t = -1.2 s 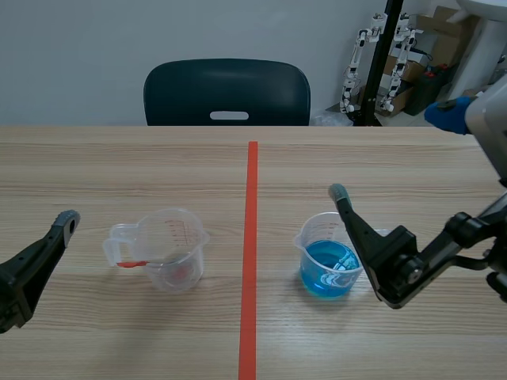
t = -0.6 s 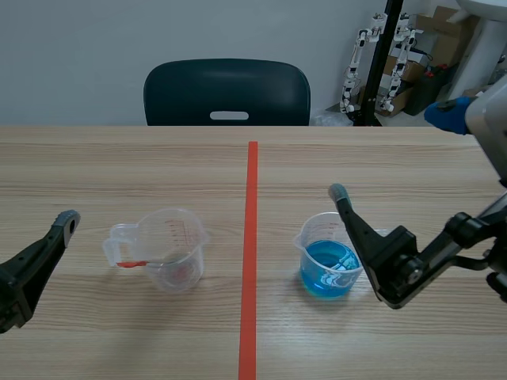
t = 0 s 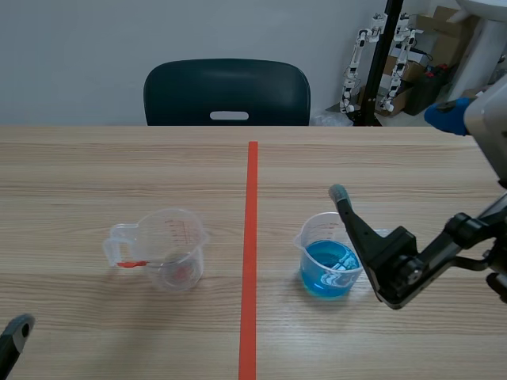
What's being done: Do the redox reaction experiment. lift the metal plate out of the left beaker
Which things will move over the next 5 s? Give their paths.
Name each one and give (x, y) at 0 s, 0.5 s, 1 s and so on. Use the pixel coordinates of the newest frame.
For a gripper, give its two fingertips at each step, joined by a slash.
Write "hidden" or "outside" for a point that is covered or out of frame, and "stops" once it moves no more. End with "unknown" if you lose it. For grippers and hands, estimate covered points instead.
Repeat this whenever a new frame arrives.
metal plate with red loop: (156, 264) (156, 264) (156, 264) (156, 264) (156, 264) (156, 264) (155, 262) (155, 261) (151, 256) (149, 241) (146, 222)
robot's left gripper: outside/(9, 311) outside (3, 367)/outside (5, 360)/outside (5, 342)/(75, 368) (7, 327)/(77, 353) (8, 320)/(78, 347) stops
robot's right gripper: (346, 188)/(437, 114) (341, 168)/(421, 97) (318, 203)/(364, 124) (281, 237)/(307, 147) (243, 267)/(256, 180) (201, 272)/(210, 194) (176, 292)/(177, 233) (166, 267)/(167, 235) (154, 250)/(154, 249) (154, 203)/(155, 203) (150, 182)/(150, 182)

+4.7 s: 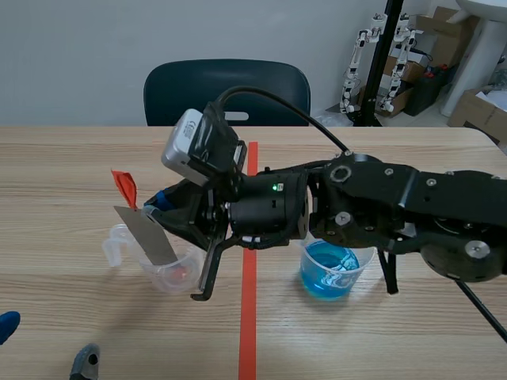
metal plate with red loop: (149, 235) (145, 216) (144, 179) (134, 139) (130, 114) (134, 114) stops
robot's right gripper: (152, 206)/(152, 205) (149, 171)/(149, 171) (152, 131)/(152, 131) (129, 77)/(129, 76) (134, 32)/(134, 31) (137, 38)/(137, 38) stops

